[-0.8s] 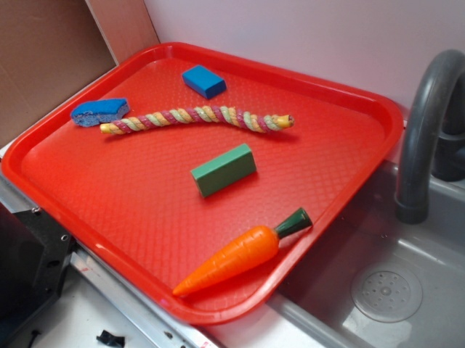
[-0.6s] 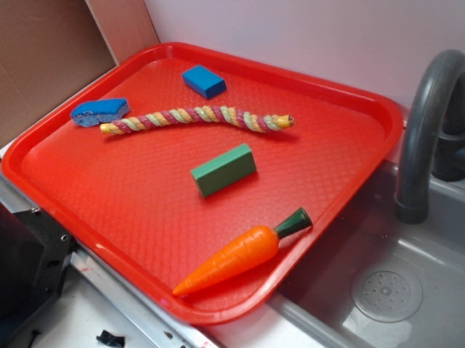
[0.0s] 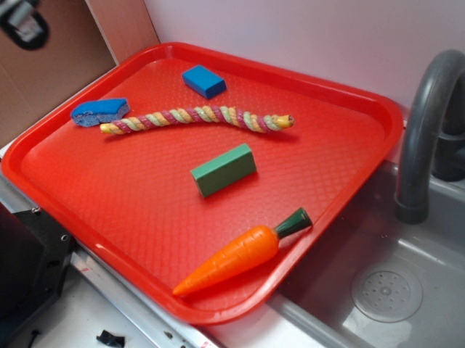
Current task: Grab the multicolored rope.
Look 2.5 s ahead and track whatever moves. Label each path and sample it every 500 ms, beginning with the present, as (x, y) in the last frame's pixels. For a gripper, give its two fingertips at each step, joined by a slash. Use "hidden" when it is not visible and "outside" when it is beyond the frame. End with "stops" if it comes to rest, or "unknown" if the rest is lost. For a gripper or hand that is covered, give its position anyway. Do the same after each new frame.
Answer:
multicolored twisted rope: (198, 117) (198, 117) (198, 117) (198, 119) (193, 120) (162, 89)
robot's right gripper: (16, 14)/(44, 31) (105, 29)/(117, 54) (159, 64)/(166, 92) (181, 111)/(183, 139) (182, 117)/(184, 133) (144, 82)/(155, 92)

